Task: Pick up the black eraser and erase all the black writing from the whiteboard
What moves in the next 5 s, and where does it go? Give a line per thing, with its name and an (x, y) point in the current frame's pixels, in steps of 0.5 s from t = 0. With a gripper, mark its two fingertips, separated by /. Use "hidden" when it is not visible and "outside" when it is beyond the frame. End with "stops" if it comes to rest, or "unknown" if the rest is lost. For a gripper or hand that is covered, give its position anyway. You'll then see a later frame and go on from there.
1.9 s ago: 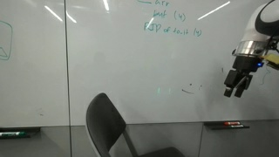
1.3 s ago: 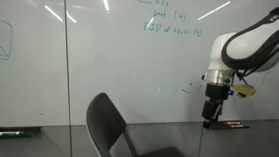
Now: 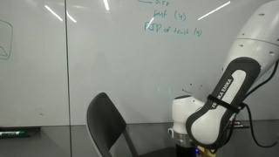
black eraser: hidden hidden hidden hidden hidden (191, 142) (195, 123) (202, 95) (195, 87) (186, 91) (180, 94)
gripper: outside outside outside outside outside (189, 154)/outside (203, 116)/(199, 121) (206, 93)/(199, 98) (199, 86)/(191, 90) (191, 92)/(183, 95) (184, 95)/(176, 97)

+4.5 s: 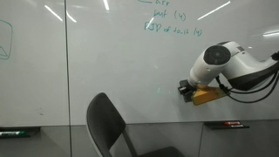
black eraser: (187, 91) (180, 94) (181, 92) (184, 93) (194, 90) (206, 87) (213, 81) (210, 73) (201, 70) (190, 82) (183, 116)
gripper: (191, 91)/(183, 94) (184, 95)/(177, 97) (184, 93)/(177, 95) (188, 93)/(181, 95) (198, 90)/(191, 92) (211, 86)/(203, 88) (223, 78)/(215, 80) (214, 72)/(205, 75) (207, 68)/(199, 71) (194, 81)/(188, 85) (186, 111)/(181, 117)

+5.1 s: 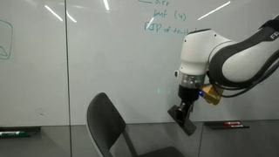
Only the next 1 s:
gripper: (186, 117)/(181, 123) outside outside

